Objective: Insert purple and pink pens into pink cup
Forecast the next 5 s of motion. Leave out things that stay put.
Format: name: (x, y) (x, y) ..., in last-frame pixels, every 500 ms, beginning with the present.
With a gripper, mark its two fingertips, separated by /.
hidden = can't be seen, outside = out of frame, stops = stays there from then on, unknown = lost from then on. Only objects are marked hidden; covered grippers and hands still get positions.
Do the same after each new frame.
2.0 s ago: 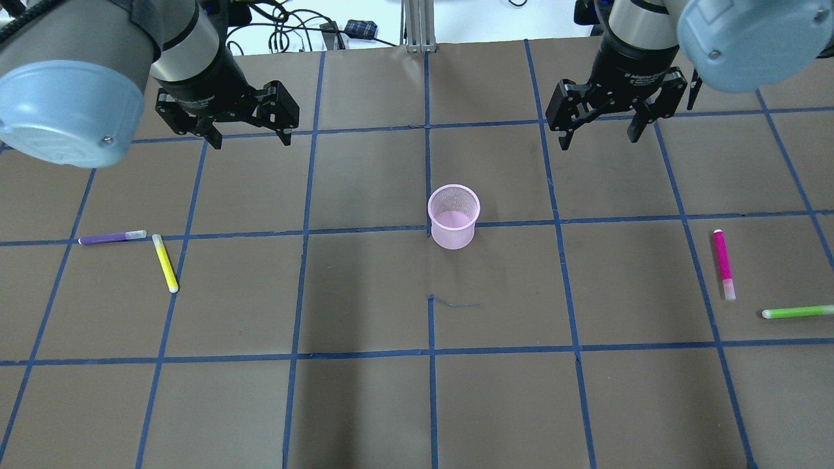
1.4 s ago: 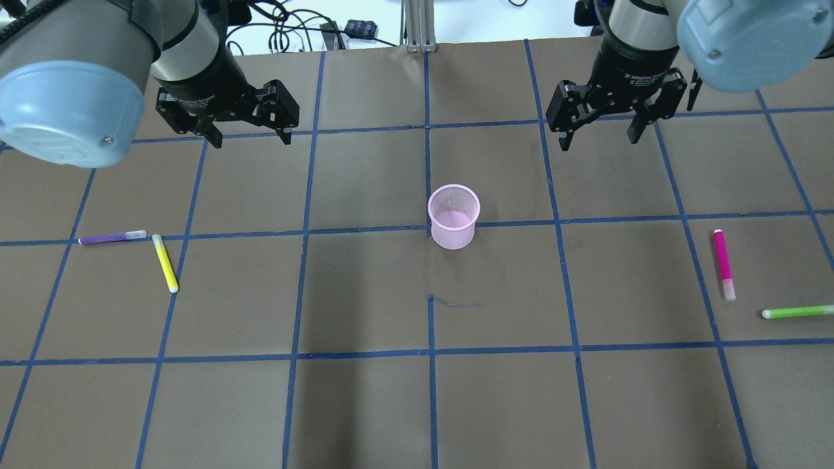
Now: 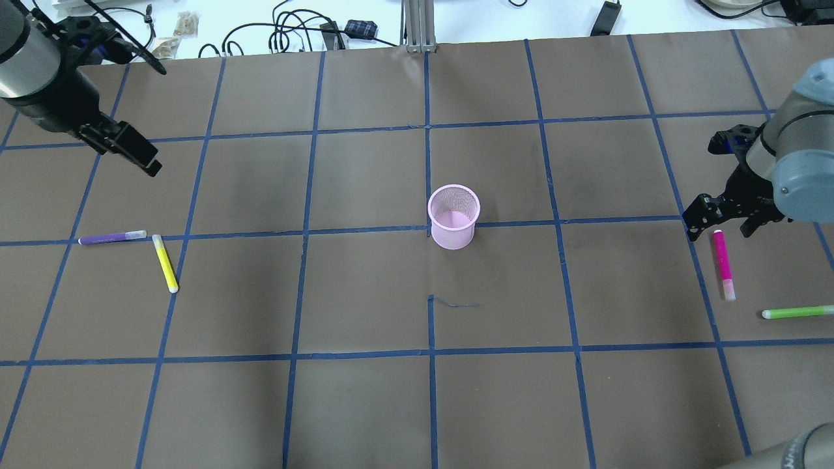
pink pen: (723, 264) (723, 264) (724, 264) (730, 260) (728, 252) (636, 204) (542, 164) (463, 177) (442, 172) (444, 180) (445, 187)
purple pen: (112, 237) (112, 237) (112, 237) (112, 237) (112, 237) (112, 237) (112, 237) (108, 230) (104, 213) (125, 182) (158, 156)
robot's left gripper: (114, 152)/(161, 171) (81, 164)/(98, 198) (84, 184)/(86, 221) (98, 209)/(97, 245) (110, 221)/(106, 256) (114, 225)/(111, 255) (114, 232)/(113, 245) (109, 232)/(109, 238) (98, 215)/(98, 222) (112, 185)/(112, 192) (154, 158)/(156, 164)
robot's right gripper: (694, 235)/(744, 232) (706, 245)/(753, 240) (705, 247)/(746, 244) (711, 249)/(734, 248) (725, 237)/(734, 236) (661, 181)/(670, 179) (529, 148)/(538, 144) (446, 162)/(455, 158) (432, 155)/(441, 152) (437, 166)/(446, 163) (437, 164)/(446, 161)

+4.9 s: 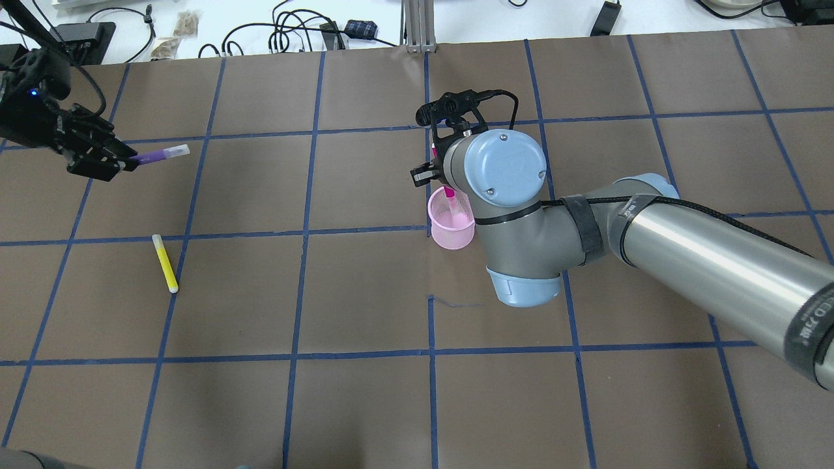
pink pen: (444, 184) (447, 200) (450, 211) (450, 211) (450, 211) (450, 211) hidden hidden hidden hidden (448, 211)
purple pen: (149, 158) (191, 151) (233, 148) (281, 154) (349, 172) (405, 197) hidden hidden hidden hidden (451, 223)
robot's left gripper: (143, 163)/(144, 169) (192, 149)/(194, 154) (230, 153)/(233, 158) (270, 158)/(274, 163) (347, 172)/(352, 178) (400, 199)/(405, 207) (431, 207)/(435, 215) (437, 214)/(441, 222) (437, 218)/(441, 226) (436, 208)/(445, 227) (410, 158)/(436, 203)
robot's right gripper: (437, 163)/(446, 160) (437, 167)/(450, 163) (446, 161)/(493, 151) (515, 148)/(571, 143) (546, 159)/(607, 153) (559, 157)/(624, 151) (567, 154)/(632, 148) (570, 156)/(635, 150) (569, 156)/(634, 150) (577, 154)/(642, 149) (581, 153)/(647, 149)

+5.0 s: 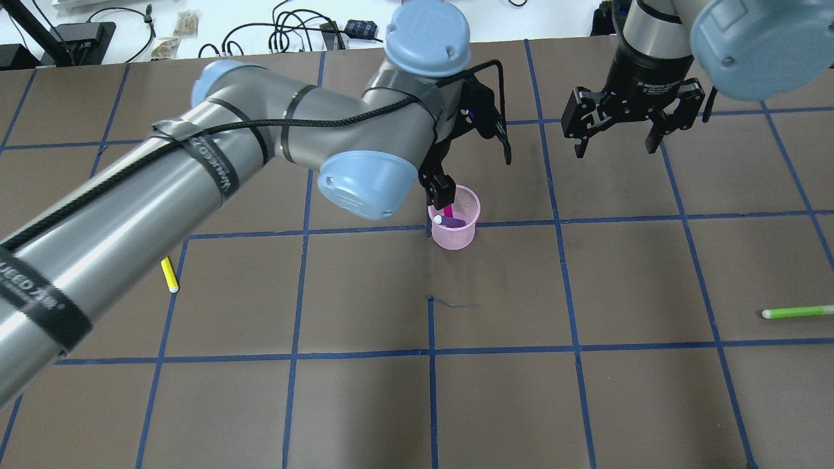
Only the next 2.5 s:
robot's left gripper: (405, 155)/(432, 199) (319, 114)/(357, 154) (215, 124)/(269, 149) (180, 145)/(244, 158) (176, 155)/(242, 161) (175, 162)/(240, 161)
robot's right gripper: (581, 153)/(647, 149) (576, 153)/(641, 150) (562, 150)/(626, 149) stops

